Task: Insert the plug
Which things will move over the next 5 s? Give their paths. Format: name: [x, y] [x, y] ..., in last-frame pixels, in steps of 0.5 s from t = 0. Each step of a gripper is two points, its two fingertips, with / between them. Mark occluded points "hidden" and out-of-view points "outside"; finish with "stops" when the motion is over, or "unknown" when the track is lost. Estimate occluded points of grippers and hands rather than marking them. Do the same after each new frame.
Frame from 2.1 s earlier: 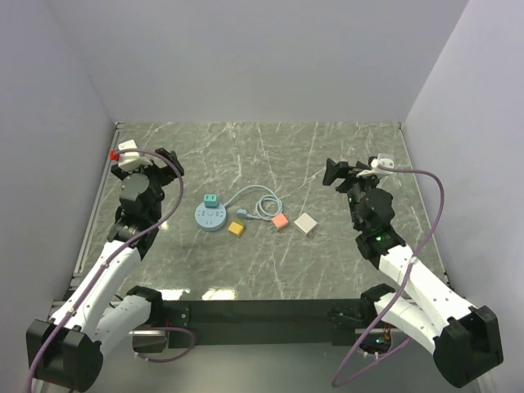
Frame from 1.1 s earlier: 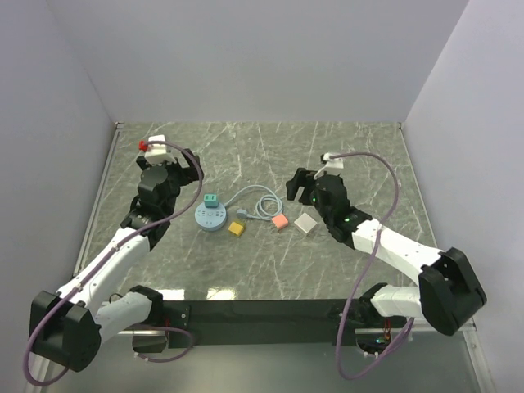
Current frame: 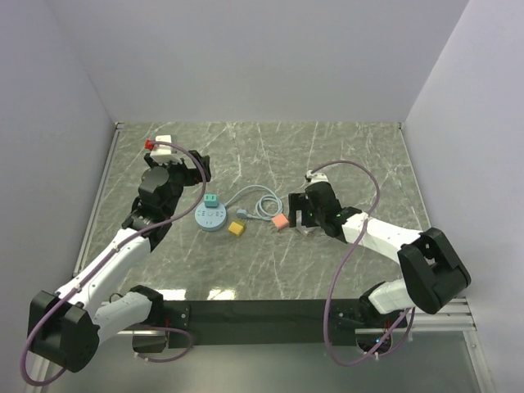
white plug adapter: [305, 223] [305, 223] hidden hidden [264, 165] [251, 165] [242, 166] [239, 167] [237, 170] [249, 184] [261, 203]
robot's left gripper: [178, 158]/[207, 156] [176, 158]/[204, 157] [178, 158]/[206, 157] [214, 169]/[238, 179] [244, 181]/[264, 197] [241, 173]/[263, 183] [240, 171]/[258, 177] [245, 173]/[253, 175] [243, 177]/[251, 180] [253, 192]/[259, 197] [262, 210]/[265, 219]
robot's right gripper: [290, 217]/[314, 215] [290, 229]/[313, 227] [292, 229]/[308, 227] [273, 183]/[290, 183] [261, 171]/[275, 172] [248, 171]/[261, 172] [239, 171]/[250, 172] [237, 173]/[248, 174] [238, 176]/[255, 176] [265, 184]/[279, 171] [272, 206]/[279, 181]

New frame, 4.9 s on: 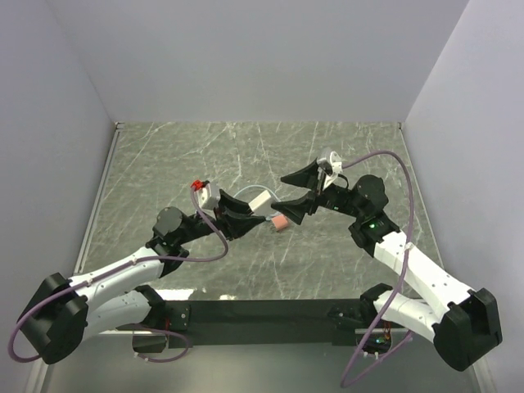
white plug adapter: [260, 202] [265, 210] [264, 212] [260, 178] [247, 181] hidden hidden hidden hidden hidden hidden
robot's left gripper: [262, 208]/[264, 217] [265, 216]/[267, 224] [265, 217]/[267, 226] [241, 196]/[255, 216] [186, 192]/[208, 189] [179, 199]/[201, 192] [184, 196]/[205, 190] [189, 199]/[209, 194] [192, 200]/[212, 195] stops
robot's right gripper: [272, 203]/[280, 179] [271, 219]/[269, 198] [265, 219]/[263, 210] [261, 185]/[261, 176] [245, 187]/[248, 180] [228, 195]/[231, 188] [224, 205]/[227, 197] [220, 209]/[222, 201] stops

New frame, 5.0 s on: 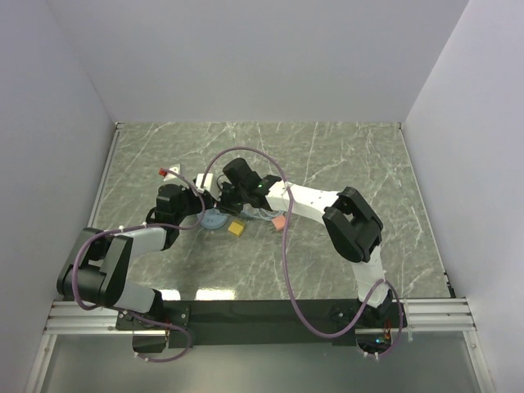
round blue power strip: [213, 215] [213, 215] [214, 215] [214, 215] [215, 215] [214, 215] [211, 213] [208, 211] [205, 209] stops
robot's left gripper: [195, 198]/[215, 194] [195, 198]/[215, 193] [196, 198]/[216, 194] [196, 198]/[216, 194] [197, 198]/[217, 194] [196, 198]/[215, 194] [194, 197]/[212, 192] [197, 195]/[208, 191] [198, 192]/[204, 190] [197, 191]/[202, 189] [197, 188]/[202, 186]
robot's right gripper: [220, 212]/[222, 204] [220, 212]/[222, 204] [221, 213]/[223, 205] [221, 214]/[224, 206] [222, 215]/[224, 207] [220, 213]/[222, 205] [218, 212]/[220, 204] [214, 209]/[215, 201] [210, 208]/[211, 200] stops

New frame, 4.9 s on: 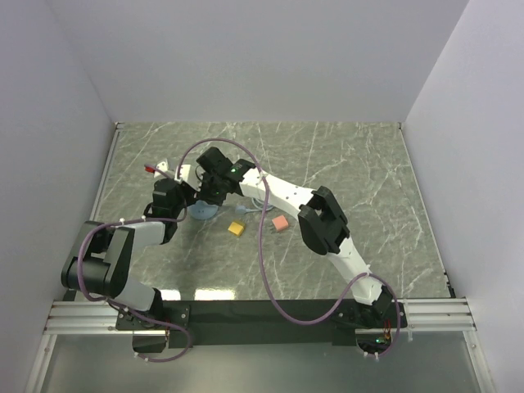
round blue power strip: [203, 205] [200, 207] [195, 211] [193, 212] [192, 213] [191, 212] [191, 211] [190, 211] [190, 210] [197, 209] [206, 210]
robot's left gripper: [197, 188]/[202, 186] [193, 188]/[198, 186] [187, 195]/[192, 192] [179, 205]/[191, 199] [178, 202]/[187, 197] [174, 199]/[182, 194] [176, 197]/[183, 192] [179, 192]/[183, 190] [183, 188]/[183, 188] [192, 187]/[192, 187] [205, 190]/[206, 190]
robot's right gripper: [209, 206]/[210, 198] [206, 205]/[207, 198] [202, 211]/[203, 203] [201, 213]/[202, 205] [199, 212]/[201, 204] [199, 212]/[200, 204] [199, 212]/[200, 204] [199, 212]/[200, 204] [199, 212]/[201, 204] [204, 212]/[206, 204] [217, 214]/[219, 206]

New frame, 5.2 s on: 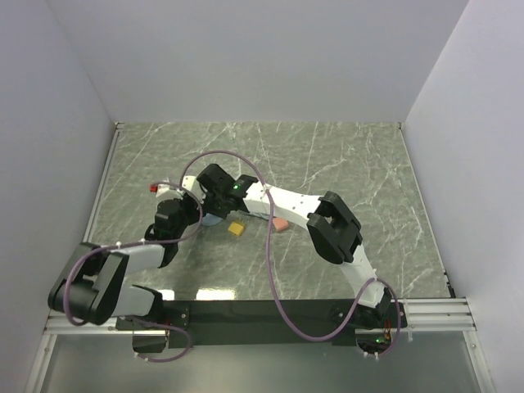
robot's left gripper: [199, 203]/[206, 199] [191, 211]/[198, 207] [192, 209]/[196, 206] [195, 203]/[197, 202] [195, 201]/[197, 200] [199, 193]/[200, 192] stops

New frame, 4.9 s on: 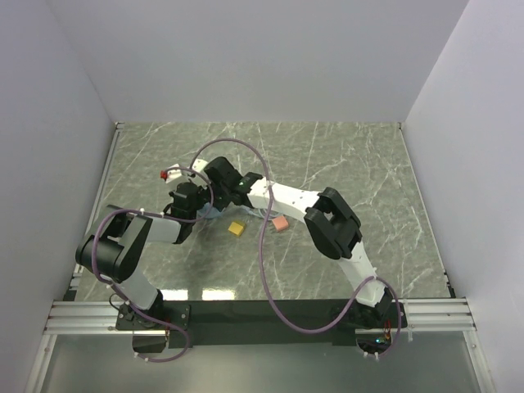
coiled light blue cord: [263, 203] [263, 203] [263, 203] [263, 204] [263, 204] [266, 205] [272, 208] [276, 211] stops
robot's left gripper: [199, 192]/[199, 192] [195, 192]/[195, 192] [195, 189]/[195, 189] [195, 191]/[195, 191] [206, 194]/[206, 194] [211, 202]/[211, 202] [209, 205]/[211, 204] [202, 191]/[207, 189] [194, 192]/[198, 190] [197, 187]/[201, 185] [200, 187]/[204, 185]
robot's right gripper: [216, 213]/[220, 207] [213, 213]/[218, 207] [213, 212]/[218, 206] [214, 215]/[219, 208] [216, 213]/[221, 207] [220, 222]/[235, 206] [239, 236]/[256, 220] [235, 214]/[252, 198] [220, 206]/[235, 190] [215, 202]/[226, 190] [218, 202]/[224, 194]

